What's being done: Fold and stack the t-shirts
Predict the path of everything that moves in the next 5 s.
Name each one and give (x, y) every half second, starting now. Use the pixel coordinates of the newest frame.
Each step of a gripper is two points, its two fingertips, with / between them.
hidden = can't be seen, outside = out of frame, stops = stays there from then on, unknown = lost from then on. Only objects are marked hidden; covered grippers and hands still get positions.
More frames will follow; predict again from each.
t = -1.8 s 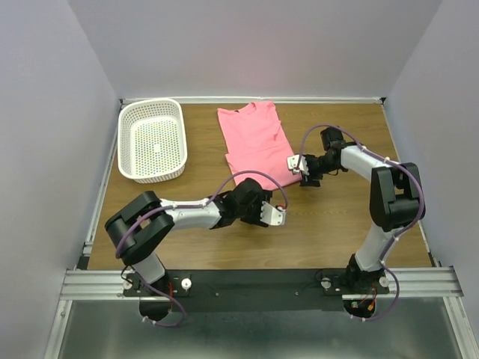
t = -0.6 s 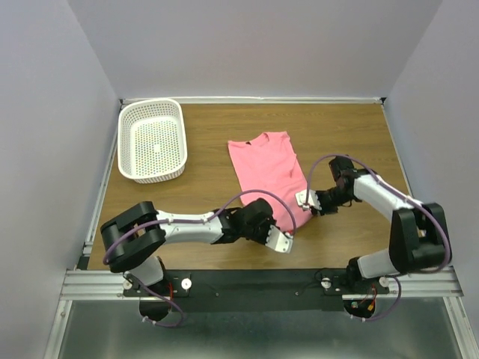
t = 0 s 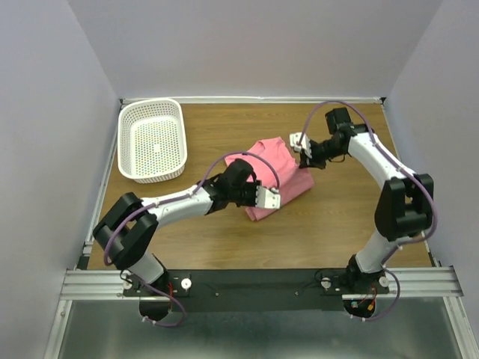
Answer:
pink t-shirt: (270, 177) (265, 163) (259, 155) (257, 151) stops
robot's left gripper: (258, 196)/(258, 196) (239, 159)/(239, 159) (234, 148)/(234, 148) (213, 112)/(228, 130) (199, 82)/(219, 90) (241, 139)/(245, 140) (246, 140)/(248, 140) (232, 135)/(234, 134) (230, 121)/(236, 120) (250, 157)/(258, 158) (248, 159)/(258, 162)
robot's right gripper: (299, 166)/(299, 166) (279, 134)/(279, 134) (268, 125)/(268, 125) (267, 116)/(271, 112) (266, 130)/(281, 122) (280, 152)/(289, 149) (285, 158)/(288, 157) (288, 158)/(291, 158) (289, 156)/(292, 155) (284, 142)/(290, 139) (286, 146)/(292, 143)

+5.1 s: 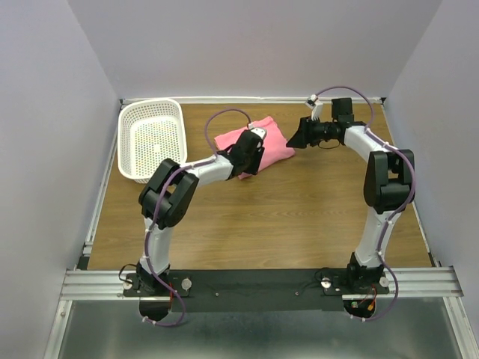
pink t-shirt: (254, 148) (257, 162) (259, 176) (260, 182) stops
robot's left gripper: (247, 164)/(257, 167) (251, 173)/(251, 173) (257, 201)/(257, 201) (257, 204)/(257, 204) (254, 208)/(254, 208) (235, 184)/(259, 190) (212, 172)/(234, 173) (236, 178)/(245, 178) (229, 173)/(237, 171) (227, 158)/(236, 157) (193, 148)/(208, 151)
robot's right gripper: (287, 145)/(293, 142) (288, 144)/(295, 141) (264, 146)/(266, 146) (257, 158)/(259, 158) (269, 138)/(271, 138) (281, 143)/(294, 138) (274, 174)/(287, 167) (278, 174)/(288, 169) (290, 176)/(291, 176) (286, 179)/(294, 175) (286, 180)/(287, 179)

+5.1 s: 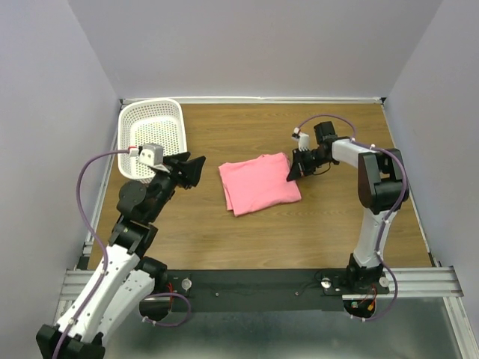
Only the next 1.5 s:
pink t-shirt: (260, 183) (329, 161) (367, 150) (370, 150)
robot's left gripper: (190, 152)/(205, 155) (183, 164)/(198, 167) (186, 165)/(201, 169) (179, 162)/(202, 167)
robot's right gripper: (289, 179)/(289, 179) (360, 160)/(360, 160) (396, 153)/(403, 152) (399, 140)/(419, 135)

